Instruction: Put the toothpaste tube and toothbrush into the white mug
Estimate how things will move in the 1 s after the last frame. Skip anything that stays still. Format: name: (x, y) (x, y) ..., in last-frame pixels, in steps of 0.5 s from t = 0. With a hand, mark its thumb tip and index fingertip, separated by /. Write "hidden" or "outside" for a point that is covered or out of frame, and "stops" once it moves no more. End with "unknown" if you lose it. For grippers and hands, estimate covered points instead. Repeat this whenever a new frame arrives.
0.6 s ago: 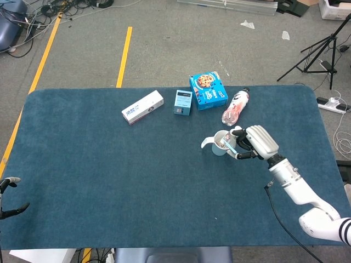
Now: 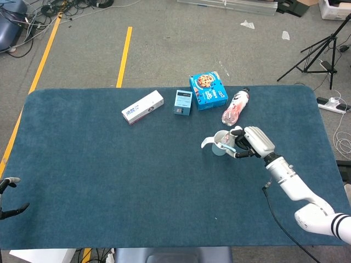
right robot hand: (227, 151)/(229, 133) (226, 154)/(222, 129) (235, 154)/(227, 125)

